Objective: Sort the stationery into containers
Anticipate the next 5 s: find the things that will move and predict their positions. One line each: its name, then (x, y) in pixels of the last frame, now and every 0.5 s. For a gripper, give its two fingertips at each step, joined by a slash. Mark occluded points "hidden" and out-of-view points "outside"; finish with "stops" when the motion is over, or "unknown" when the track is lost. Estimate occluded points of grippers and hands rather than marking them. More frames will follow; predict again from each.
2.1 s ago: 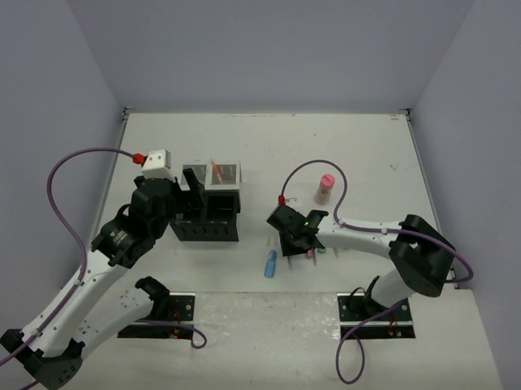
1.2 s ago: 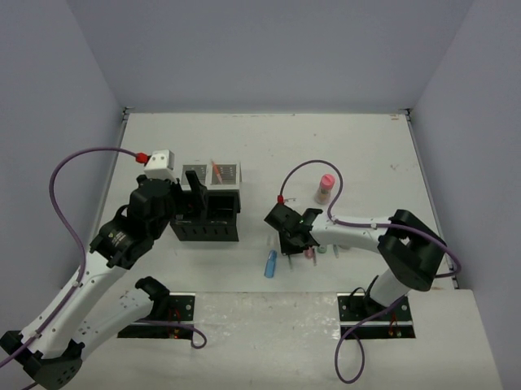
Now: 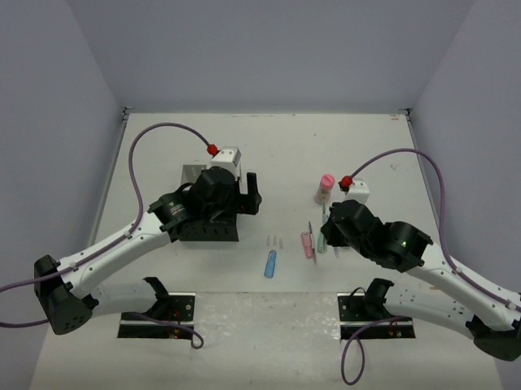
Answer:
green pen: (326, 228) (327, 227) (328, 227) (328, 227) (329, 227) (329, 227) (328, 228) (318, 231) (304, 234) (287, 235) (283, 234)
clear pen cap: (269, 241) (269, 241) (269, 241) (269, 241) (269, 241) (269, 241) (269, 241) hidden (275, 189) (280, 197) (281, 197)
robot's left gripper: (231, 195)/(260, 199) (242, 211)/(272, 216) (245, 215)/(274, 218) (249, 223)/(272, 225) (252, 231)/(270, 233) (257, 235)/(271, 236) (263, 237)/(267, 237) (266, 236)/(266, 236) (275, 187)/(275, 187) (281, 195)/(281, 195) (281, 192)/(281, 192)
robot's right gripper: (324, 228)/(325, 228) (326, 228)/(327, 228) (328, 229)/(329, 229) (328, 229)/(329, 229) (329, 230)/(330, 230) (329, 230)/(330, 230) (329, 230)/(330, 230) (323, 233)/(323, 233) (307, 236)/(307, 236) (284, 239)/(285, 238) (283, 239)/(284, 239)

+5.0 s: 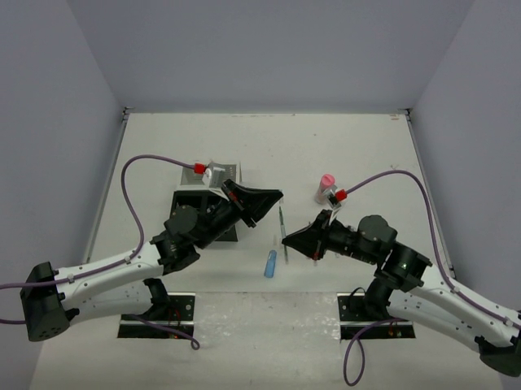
green pen: (283, 234) (284, 234) (284, 232) (284, 232) (284, 232) (285, 232) (287, 228) (282, 222) (282, 217) stops
robot's left gripper: (281, 192)/(281, 192) (280, 190)/(280, 190) (280, 194)/(280, 194) (280, 192)/(280, 193) (278, 190)/(278, 191) (280, 192)/(280, 192) (281, 194)/(281, 194) (281, 192)/(282, 193) (287, 202)/(288, 202) (288, 205)/(289, 206) (283, 192)/(289, 198)
robot's right gripper: (283, 239)/(284, 239) (284, 239)/(284, 239) (284, 237)/(284, 236) (283, 236)/(284, 236) (283, 237)/(283, 237) (284, 236)/(285, 236) (288, 230)/(288, 230) (282, 226)/(283, 226) (283, 220)/(283, 219) (268, 223)/(269, 222) (268, 223)/(269, 222)

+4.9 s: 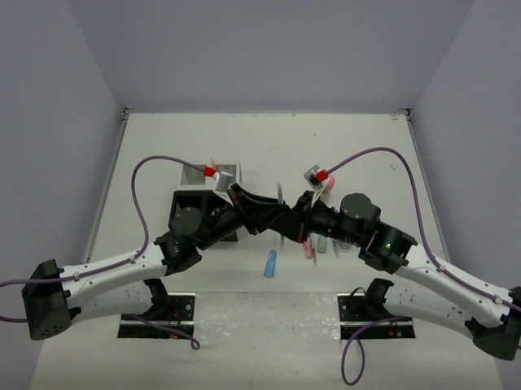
green pen: (281, 214) (282, 215) (277, 210) (273, 205) (273, 209) (274, 214) hidden hidden hidden hidden (222, 175)
clear pen cap: (279, 189) (280, 190) hidden hidden hidden hidden hidden hidden hidden hidden (216, 164)
robot's left gripper: (284, 201)/(288, 205) (281, 183)/(288, 189) (283, 185)/(286, 188) (283, 181)/(283, 182) (273, 177)/(273, 178) (270, 186)/(270, 186) (226, 144)/(227, 144) (208, 141)/(209, 141) (199, 160)/(227, 151) (197, 159)/(226, 152) (195, 188)/(224, 188)
robot's right gripper: (267, 222)/(268, 222) (268, 224)/(269, 223) (266, 226)/(267, 226) (264, 218)/(265, 217) (263, 208)/(264, 207) (262, 212)/(273, 200) (290, 210)/(311, 196) (292, 227)/(313, 216) (283, 225)/(307, 221) (302, 232)/(314, 232) (311, 235)/(316, 235)

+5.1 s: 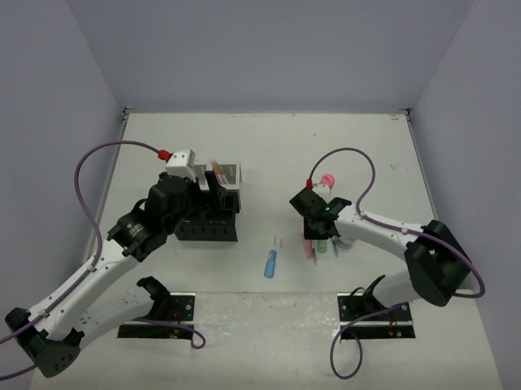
purple pen: (313, 243) (314, 243) (315, 243) (317, 243) (318, 243) (320, 243) (322, 243) (323, 244) (323, 244) (321, 244) (313, 242)
robot's left gripper: (195, 190)/(224, 190) (199, 196)/(228, 198) (206, 195)/(233, 199) (209, 196)/(237, 200) (211, 196)/(238, 202) (214, 195)/(241, 201) (216, 195)/(242, 202) (216, 197)/(242, 204) (218, 198)/(243, 206) stops

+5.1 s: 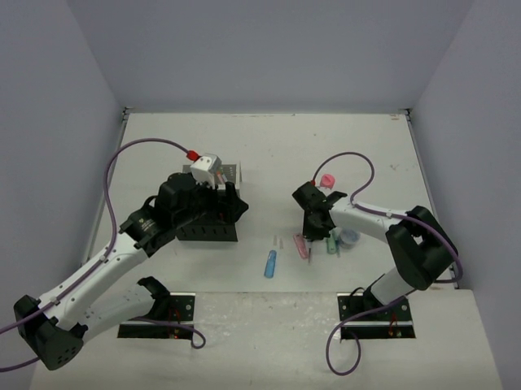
purple pen: (311, 241) (322, 238) (336, 234) (340, 233) (340, 234) (340, 235) (317, 243) (294, 250) (284, 249) stops
clear pen cap: (275, 240) (275, 240) (275, 240) (275, 240) (275, 240) (275, 240) (276, 201) (278, 202) (280, 212) stops
robot's left gripper: (222, 197)/(247, 206) (256, 212)/(283, 218) (270, 229)/(282, 230) (268, 233)/(277, 234) (269, 236)/(275, 237) (273, 238)/(274, 238) (280, 199)/(281, 199) (281, 204)/(281, 205) (280, 210)/(280, 210) stops
robot's right gripper: (311, 240)/(311, 240) (326, 226)/(327, 226) (341, 230)/(342, 230) (341, 231)/(341, 231) (341, 231)/(341, 231) (341, 231)/(341, 231) (318, 238)/(318, 238) (287, 255)/(287, 255) (282, 244)/(283, 244) (281, 245)/(281, 245) (279, 248)/(279, 248)

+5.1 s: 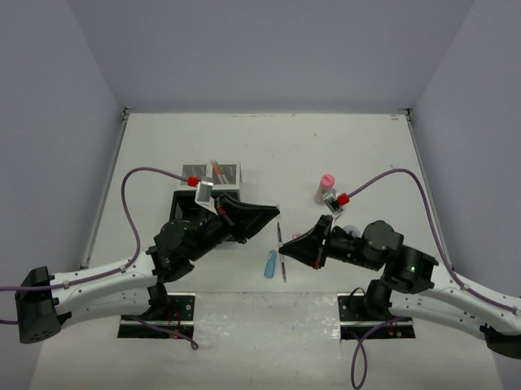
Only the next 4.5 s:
purple pen: (282, 252) (282, 249) (283, 245) (283, 238) (280, 235) (278, 232) (277, 231) (278, 232) (282, 229) (290, 223)
robot's left gripper: (278, 208)/(278, 208) (280, 209)/(280, 209) (281, 209)/(281, 209) (281, 208)/(281, 208) (283, 210)/(285, 213) (284, 213)/(284, 214) (277, 200)/(287, 215) (279, 190)/(286, 199) (289, 199)/(290, 200) (291, 192)/(291, 193)
robot's right gripper: (280, 247)/(280, 247) (281, 244)/(281, 244) (282, 242)/(282, 241) (282, 232)/(282, 232) (278, 227)/(278, 227) (264, 232)/(266, 229) (261, 235)/(262, 234) (261, 236)/(262, 235) (265, 234)/(266, 233) (276, 222)/(277, 221)

